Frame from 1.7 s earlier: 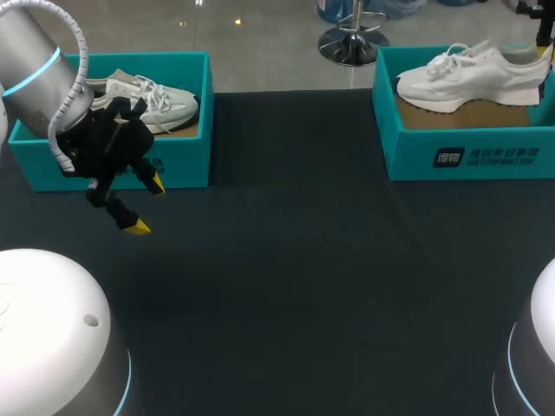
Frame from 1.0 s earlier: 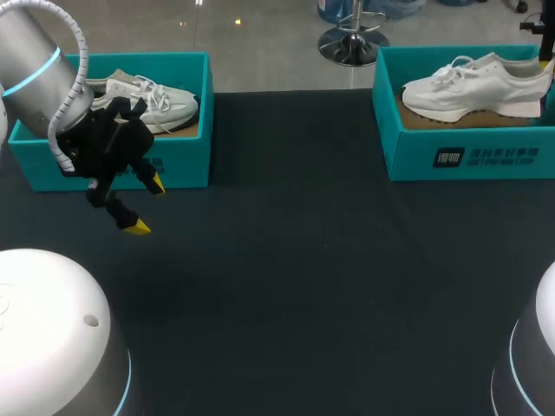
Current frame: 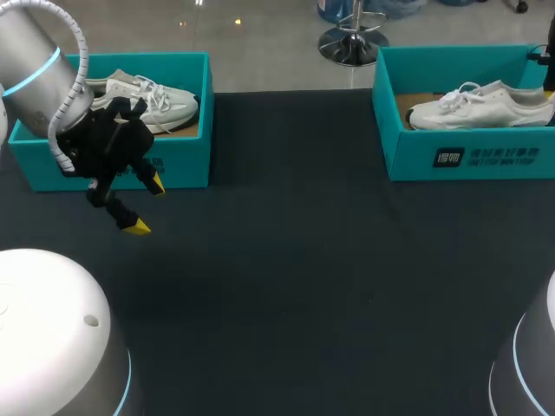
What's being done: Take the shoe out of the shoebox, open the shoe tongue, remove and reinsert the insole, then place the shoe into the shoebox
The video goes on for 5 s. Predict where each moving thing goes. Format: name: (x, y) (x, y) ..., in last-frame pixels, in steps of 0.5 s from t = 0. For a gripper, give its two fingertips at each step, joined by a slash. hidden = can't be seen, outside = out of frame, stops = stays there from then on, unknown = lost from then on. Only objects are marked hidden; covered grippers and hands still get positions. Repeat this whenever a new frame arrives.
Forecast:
plain white sneaker: (483, 113) (482, 122) (480, 131) stops
left gripper: (150, 231)/(164, 193) (150, 231)/(164, 193) (150, 231)/(164, 193) (150, 231)/(164, 193) (150, 231)/(164, 193) (106, 207)/(132, 167) (48, 173)/(90, 137) (26, 158)/(75, 130) (20, 146)/(70, 125) (17, 124)/(66, 117) (29, 105)/(76, 104)
right gripper: (547, 101)/(553, 103) (541, 108)/(553, 110) (534, 115)/(553, 118) (526, 98)/(553, 101) (510, 87)/(553, 90) (501, 88)/(552, 91) stops

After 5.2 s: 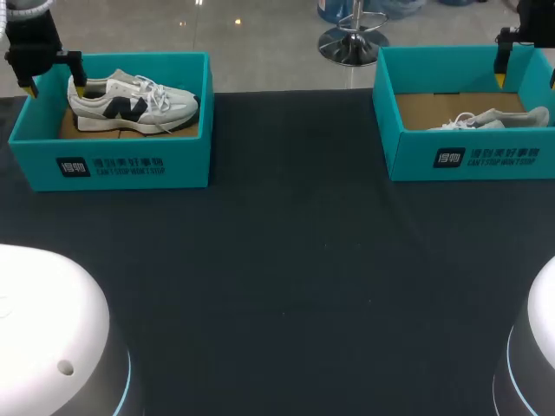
white sneaker with black logo: (132, 105) (132, 105) (132, 105) (132, 105) (132, 105) (132, 101) (116, 64) (82, 2) (74, 0) (127, 35) (192, 117)
left gripper: (36, 98)/(82, 97) (40, 93)/(84, 93) (46, 90)/(88, 91) (55, 92)/(96, 92) (64, 94)/(86, 93) (67, 95)/(75, 94) (47, 58)/(55, 58) outside outside (40, 19)/(50, 17) (96, 96)/(107, 95)

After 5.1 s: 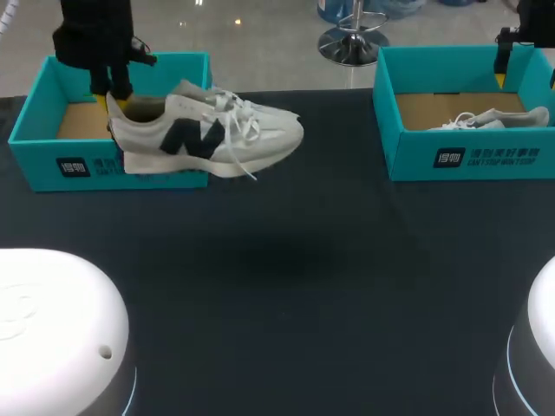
white sneaker with black logo: (205, 133) (264, 191) (270, 200) (271, 207) (289, 229) (297, 258) (303, 270) (298, 273) stops
left gripper: (108, 112)/(119, 111) (169, 177)/(179, 176) (178, 188)/(189, 186) (181, 200)/(191, 198) (202, 223)/(212, 222) (218, 252)/(228, 250) (224, 262)/(234, 260) (199, 249)/(252, 251) (143, 257)/(201, 244) (114, 265)/(166, 238) (113, 265)/(154, 228)

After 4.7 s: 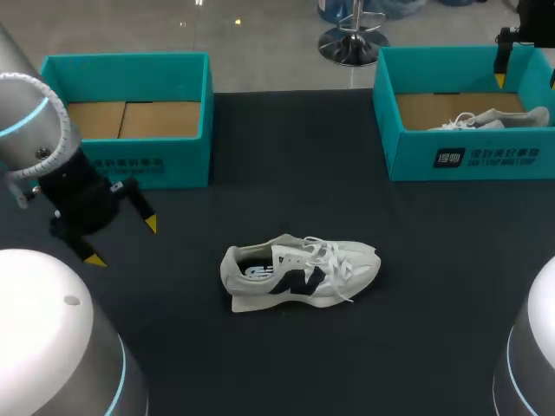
left gripper: (107, 266)/(155, 233) (117, 264)/(153, 225) (127, 263)/(150, 217) (147, 279)/(158, 235) (170, 295)/(175, 250) (174, 297)/(180, 252) (194, 299)/(199, 255) (217, 304)/(220, 260) (232, 306)/(233, 263) (242, 302)/(238, 263) (242, 299)/(240, 260)

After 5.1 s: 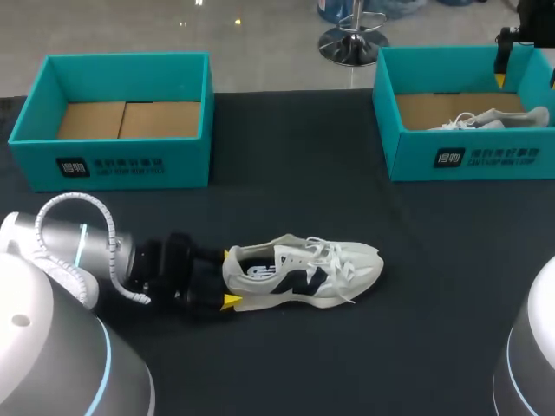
white sneaker with black logo: (301, 273) (306, 266) stops
left gripper: (242, 298)/(240, 259) (246, 287)/(245, 249) (247, 283)/(246, 245) stops
right gripper: (501, 88)/(552, 91) (501, 88)/(552, 91) (501, 88)/(552, 91) (501, 88)/(552, 91) (490, 90)/(543, 90) (442, 109)/(495, 102) (402, 133)/(455, 125) (380, 154)/(434, 148) (359, 174)/(413, 171) (327, 190)/(379, 187) (294, 205)/(346, 203)

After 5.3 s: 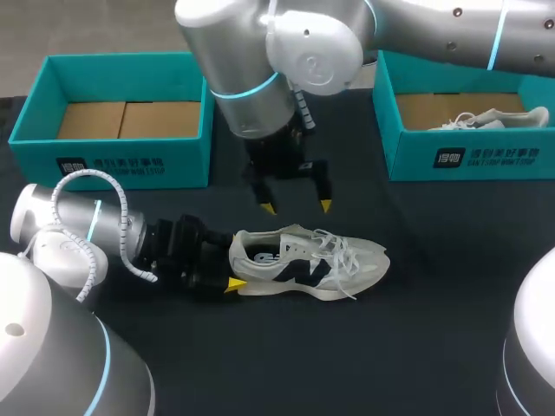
right gripper: (275, 214)/(326, 212) (265, 235)/(316, 227) (265, 254)/(314, 241) (279, 259)/(319, 246) (296, 253)/(319, 248) (326, 242)/(339, 238) (320, 242)/(355, 236) (325, 240)/(360, 237) (334, 237)/(362, 237) (289, 238)/(331, 220) (252, 238)/(305, 207)

